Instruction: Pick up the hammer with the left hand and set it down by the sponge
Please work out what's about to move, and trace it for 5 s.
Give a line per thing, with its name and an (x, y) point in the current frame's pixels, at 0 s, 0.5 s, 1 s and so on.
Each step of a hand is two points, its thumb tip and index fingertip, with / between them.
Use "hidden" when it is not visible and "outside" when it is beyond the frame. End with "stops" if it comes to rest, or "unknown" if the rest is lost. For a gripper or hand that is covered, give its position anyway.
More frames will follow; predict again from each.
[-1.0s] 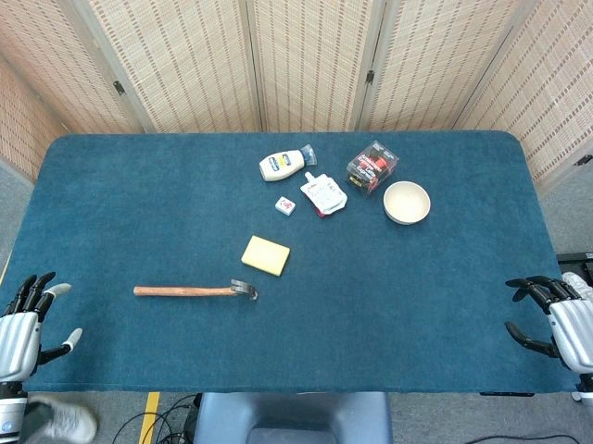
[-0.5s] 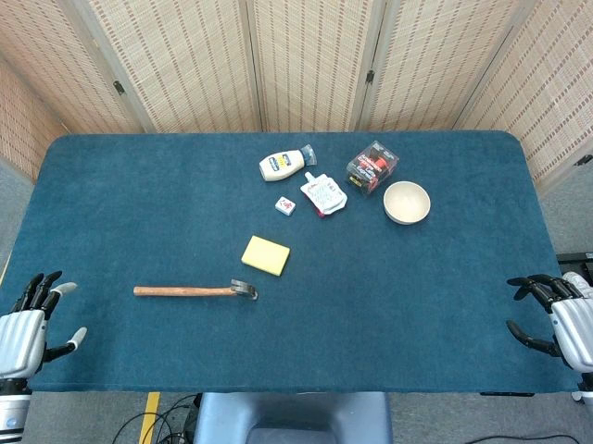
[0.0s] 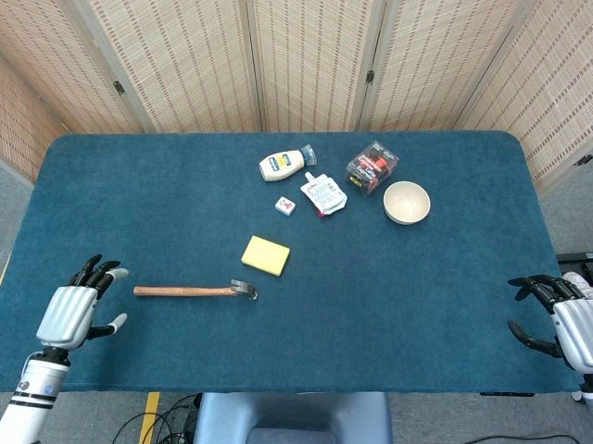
wooden-handled hammer: (196, 290) (196, 290) (196, 290) (196, 290) (196, 290) (196, 289) (194, 284) (198, 270) (204, 257) stops
left robot hand: (125, 315)/(127, 272) (170, 311)/(179, 270) (187, 306)/(196, 266) (199, 304)/(208, 271) (205, 300)/(215, 280) (206, 295)/(213, 283) (208, 290)/(215, 279) (213, 276)/(221, 266) (219, 263)/(226, 253) (219, 259)/(224, 250) (221, 258)/(225, 250)
right robot hand: (509, 321)/(509, 282) (511, 322)/(511, 282) (513, 323)/(513, 283) (514, 323)/(514, 283) (515, 323)/(515, 284) (514, 323)/(514, 283) (516, 324)/(516, 284) (517, 325)/(518, 285) (517, 327)/(518, 286) stops

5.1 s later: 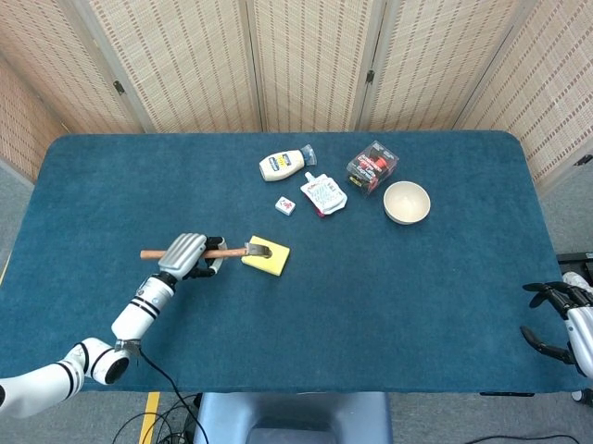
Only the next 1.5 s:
wooden-handled hammer: (206, 253) (212, 260) (203, 270) (205, 282)
left robot hand: (221, 258)/(225, 250) (228, 264)/(231, 255) (219, 276)/(223, 268) (213, 296)/(223, 264)

